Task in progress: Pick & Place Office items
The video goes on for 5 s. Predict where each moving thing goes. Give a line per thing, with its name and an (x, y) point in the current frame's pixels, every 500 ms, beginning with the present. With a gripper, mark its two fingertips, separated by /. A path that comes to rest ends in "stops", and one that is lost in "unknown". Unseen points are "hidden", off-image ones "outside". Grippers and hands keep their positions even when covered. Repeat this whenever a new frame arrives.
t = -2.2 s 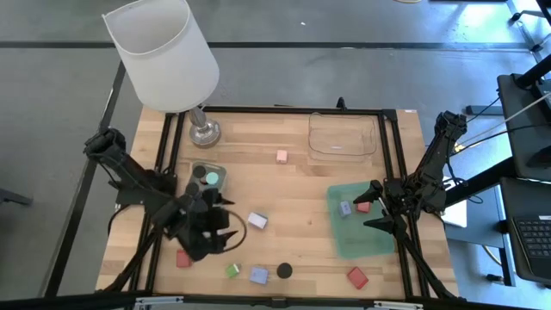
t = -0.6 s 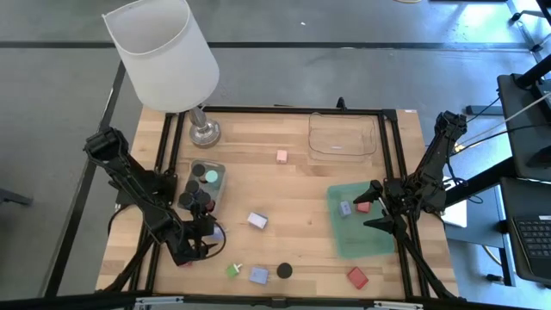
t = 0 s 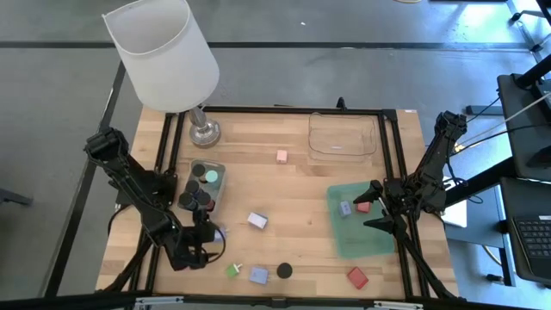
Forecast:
lavender plug charger: (219, 234) (219, 234) (219, 234) (219, 234) (221, 233) (225, 232) (242, 229) (273, 207) (285, 189) (288, 182) (290, 173)
robot's left gripper: (219, 230)/(219, 254) (216, 226)/(220, 248) (216, 232)/(220, 254) (217, 233)/(220, 254) (217, 236)/(220, 247) (222, 237)/(225, 243) (242, 233)/(246, 238) (272, 210)/(276, 215) (288, 191)/(292, 197) (289, 185)/(293, 190) (290, 178)/(295, 183)
robot's right gripper: (363, 223)/(353, 202) (363, 223)/(353, 202) (363, 223)/(353, 202) (363, 223)/(353, 202) (363, 223)/(353, 202) (363, 223)/(353, 202) (363, 223)/(353, 202) (359, 206)/(355, 186) (360, 184)/(358, 175) (361, 179)/(360, 171) (358, 172)/(355, 170)

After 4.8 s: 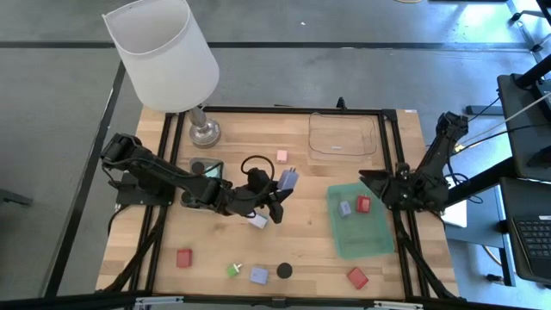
lavender plug charger: (288, 180) (295, 161) (298, 154) (300, 149) (301, 150) (302, 152) (303, 153) (310, 160) (340, 190) (356, 223) hidden
robot's left gripper: (289, 183)/(293, 189) (296, 164)/(301, 168) (303, 155)/(307, 159) (305, 155)/(308, 159) (307, 154)/(309, 159) (308, 158)/(310, 163) (308, 158)/(310, 163) (309, 162)/(311, 169) (306, 175)/(309, 184) (304, 169)/(308, 176) (303, 159)/(308, 166)
robot's right gripper: (361, 177)/(360, 171) (355, 166)/(348, 164) (334, 160)/(333, 148) (308, 155)/(307, 142) (300, 158)/(299, 146) (300, 156)/(299, 145) (300, 152)/(300, 148) (306, 154)/(306, 149) (341, 200)/(343, 197) (356, 230)/(360, 226) (352, 229)/(355, 223)

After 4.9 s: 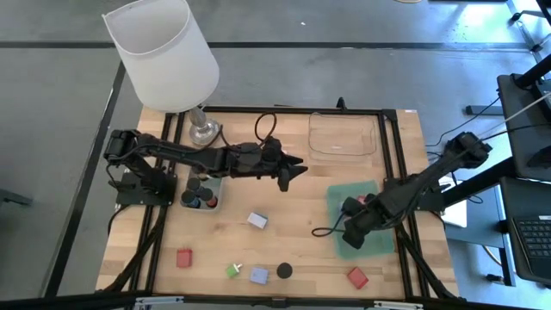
robot's left gripper: (304, 161)/(308, 168) (300, 163)/(305, 170) (300, 185)/(301, 194) (298, 196)/(296, 207) (265, 207)/(261, 219) (258, 219)/(253, 230) (258, 216)/(252, 226) (261, 216)/(256, 226) (261, 215)/(254, 229) (260, 213)/(254, 227) (260, 212)/(256, 224)
robot's right gripper: (352, 229)/(355, 223) (346, 231)/(349, 225) (346, 243)/(354, 230) (349, 242)/(357, 228) (347, 235)/(355, 222) (338, 220)/(346, 206) (333, 213)/(342, 201) (330, 211)/(338, 199) stops

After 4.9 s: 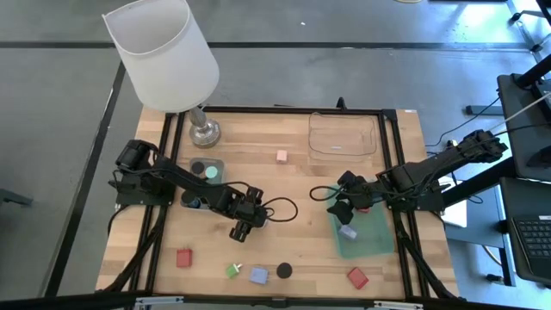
pale lavender eraser: (258, 220) hidden hidden hidden (283, 168) (284, 169) (284, 167) hidden hidden hidden hidden
robot's left gripper: (260, 211)/(255, 225) (259, 214)/(256, 222) (269, 192)/(268, 201) (284, 165)/(286, 174) (285, 163)/(287, 172) (286, 165)/(288, 174) (288, 158)/(291, 171) (283, 153)/(289, 165) (282, 160)/(289, 170) (282, 162)/(289, 172) (281, 167)/(287, 178)
robot's right gripper: (327, 210)/(336, 198) (327, 210)/(336, 198) (312, 188)/(322, 180) (295, 166)/(303, 165) (286, 170)/(295, 169) (287, 167)/(291, 166) (289, 162)/(291, 161) (307, 140)/(309, 139) (341, 142)/(344, 141) (332, 149)/(335, 148) (329, 146)/(336, 145)

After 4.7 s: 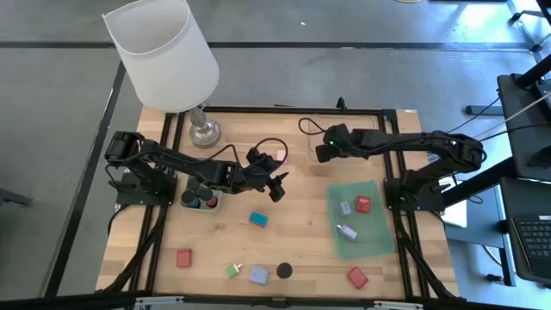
robot's left gripper: (282, 162)/(289, 172) (276, 187)/(280, 198) (263, 216)/(258, 228) (260, 212)/(255, 226) (259, 211)/(254, 226) (262, 212)/(257, 227) stops
robot's right gripper: (330, 147)/(334, 146) (329, 145)/(339, 143) (321, 127)/(333, 123) (317, 122)/(329, 118) stops

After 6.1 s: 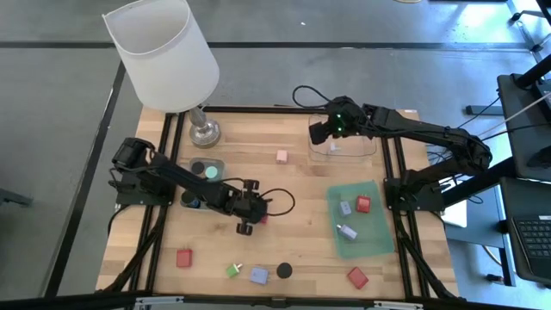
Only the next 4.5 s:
robot's left gripper: (262, 204)/(261, 212) (268, 158)/(272, 166) (279, 147)/(283, 156) (280, 147)/(285, 156) (281, 149)/(286, 159) (282, 154)/(290, 164) (278, 164)/(286, 174) (272, 165)/(281, 175) stops
robot's right gripper: (311, 130)/(322, 126) (288, 143)/(295, 139) (279, 155)/(286, 150) (279, 156)/(285, 151) (281, 154)/(283, 153) (286, 152)/(288, 150) (312, 149)/(315, 147) (333, 141)/(336, 139) (341, 142)/(345, 140) (336, 145)/(340, 144)

